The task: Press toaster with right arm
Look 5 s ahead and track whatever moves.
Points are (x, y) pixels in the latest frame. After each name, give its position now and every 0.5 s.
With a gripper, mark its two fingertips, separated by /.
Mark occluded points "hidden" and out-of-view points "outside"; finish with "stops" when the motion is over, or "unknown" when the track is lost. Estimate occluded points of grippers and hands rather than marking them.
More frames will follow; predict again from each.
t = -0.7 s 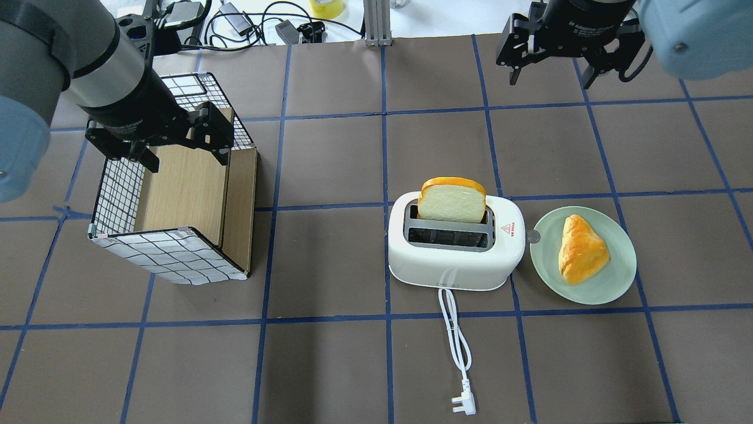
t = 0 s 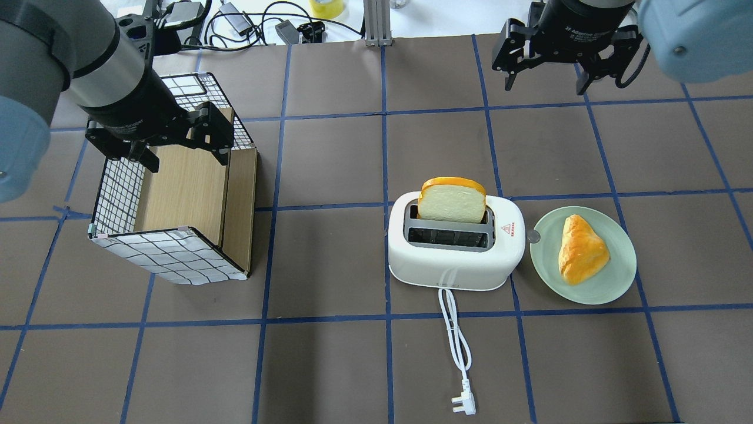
robot's right gripper: (511, 89)/(576, 94) (519, 115)/(569, 119) (558, 142)/(558, 142) (562, 178)/(562, 178) (562, 216)/(562, 216) (540, 232)/(540, 232) (532, 232)/(532, 232) (532, 233)/(532, 233) (531, 236)/(531, 236) (529, 245)/(529, 245) (529, 253)/(529, 253)

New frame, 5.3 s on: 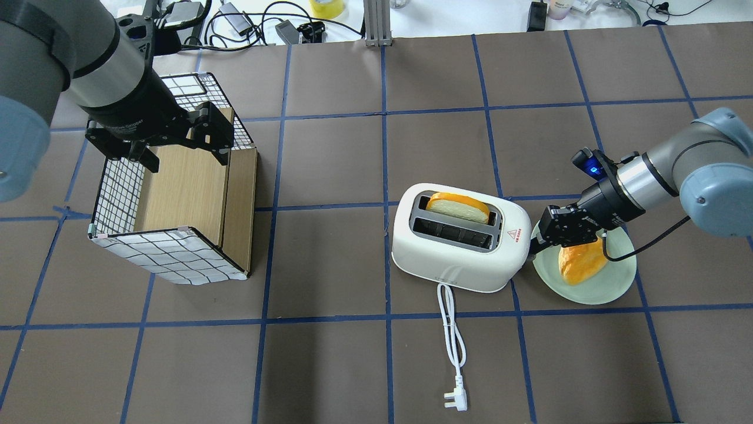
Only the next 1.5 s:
slice of bread: (456, 218) (459, 200) stops
robot's right gripper: (531, 250)/(531, 250) (558, 218)/(558, 218) (591, 165)/(592, 165) (554, 152)/(554, 152)

